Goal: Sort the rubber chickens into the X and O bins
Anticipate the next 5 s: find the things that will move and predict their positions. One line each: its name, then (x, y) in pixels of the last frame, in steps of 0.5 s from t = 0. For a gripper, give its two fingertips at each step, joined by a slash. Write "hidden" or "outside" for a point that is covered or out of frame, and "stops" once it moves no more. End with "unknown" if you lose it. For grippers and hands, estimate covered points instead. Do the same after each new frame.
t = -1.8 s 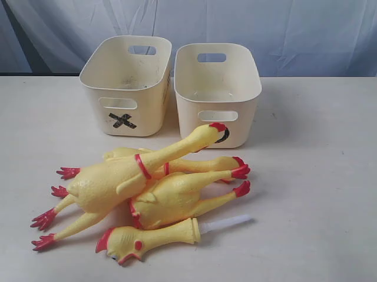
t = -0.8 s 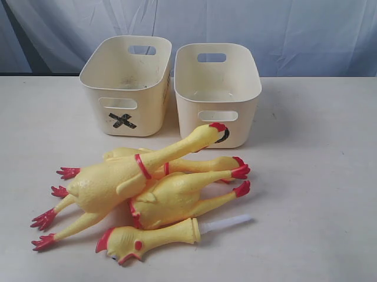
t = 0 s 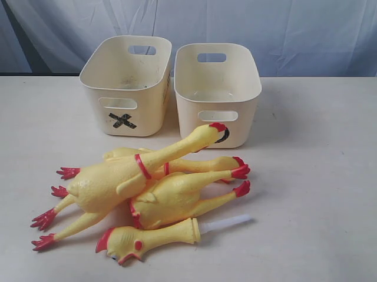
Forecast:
robot's left gripper: outside outside outside outside outside outside outside outside (77, 149)/(90, 160) (103, 121)/(127, 137) (103, 118)/(126, 134)

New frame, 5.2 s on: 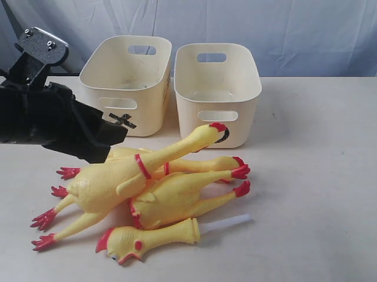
robot's left gripper: (103, 118)/(126, 134) (102, 118)/(126, 134) (103, 119)/(123, 133) (112, 130)/(112, 130) stops
robot's right gripper: outside outside outside outside outside outside (335, 125)/(337, 124) (218, 132)/(220, 131) (169, 153)/(178, 151) (166, 142)/(174, 148) (160, 162)/(167, 168)

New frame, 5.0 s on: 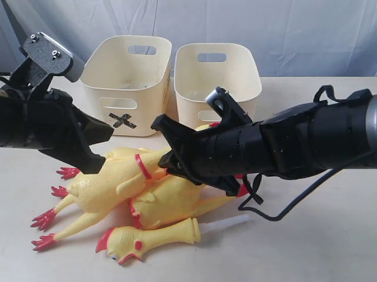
whole yellow rubber chicken: (121, 181) (121, 181) (121, 181) (121, 181) (121, 181) (120, 181) (120, 181) (121, 166) (122, 151) (130, 122) (139, 94)
robot's left gripper: (111, 132)/(111, 132) (111, 132)/(111, 132) (111, 132)/(111, 132) (111, 132)/(111, 132) (111, 132)/(111, 132) (111, 132)/(111, 132) (111, 132)/(111, 132) (111, 132)/(111, 132) (111, 135)/(111, 135) (68, 98)/(68, 98) (33, 86)/(33, 86)
robot's right gripper: (160, 162)/(167, 168) (146, 148)/(181, 178) (141, 137)/(176, 167) (139, 143)/(175, 171) (149, 140)/(184, 168) (142, 134)/(177, 160) (147, 144)/(176, 164) (154, 147)/(165, 155) (150, 106)/(158, 114) (146, 99)/(155, 107) (174, 42)/(183, 52)

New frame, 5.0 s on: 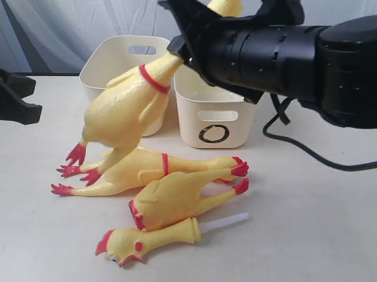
whole yellow rubber chicken: (139, 94) (211, 30) (258, 4) (286, 2) (267, 26) (236, 56) (227, 66) (217, 68) (216, 69) (217, 71) (219, 72)
robot's right gripper: (174, 42)/(183, 52) outside outside outside outside (251, 1)/(260, 5) (244, 22)/(252, 27) (231, 21)/(238, 26) (231, 28)/(239, 32) (229, 27)/(242, 33) (225, 30)/(244, 39)

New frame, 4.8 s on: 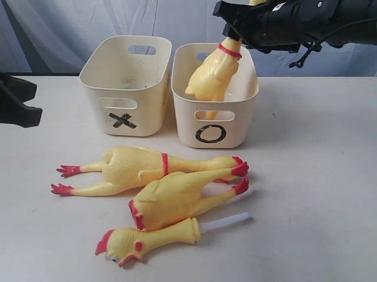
robot's left gripper: (34, 90)/(34, 90) (34, 90)/(34, 90) (34, 90)/(34, 90) (34, 90)/(34, 90) (34, 90)/(34, 90) (35, 93)/(36, 93) (36, 96)/(36, 96) (107, 154)/(107, 154) (140, 178)/(157, 212) (147, 193)/(164, 228) (149, 200)/(163, 232)
robot's right gripper: (225, 30)/(244, 39) (225, 30)/(244, 39) (225, 32)/(244, 39) (221, 44)/(241, 51) (222, 46)/(244, 46) (229, 76)/(251, 72) (240, 119)/(261, 114) (271, 126)/(295, 126) (270, 128)/(294, 128) stops

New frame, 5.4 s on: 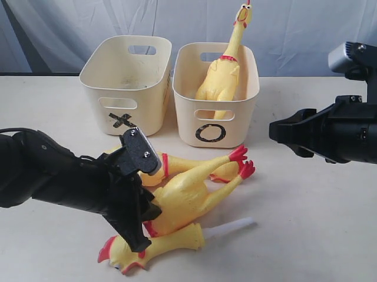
headless rubber chicken body: (188, 196) (190, 197) (192, 195) (190, 185) (188, 179) (162, 113) (135, 47) (121, 38) (118, 39) (122, 63) (127, 93)
robot's left gripper: (152, 204)/(159, 219) (153, 203)/(159, 218) (158, 191)/(163, 203) (157, 175)/(162, 188) (156, 168)/(161, 181) (139, 132)/(146, 143) (98, 46)/(109, 55) (96, 38)/(106, 44) (98, 43)/(108, 48) (96, 45)/(114, 54) (94, 43)/(119, 54)

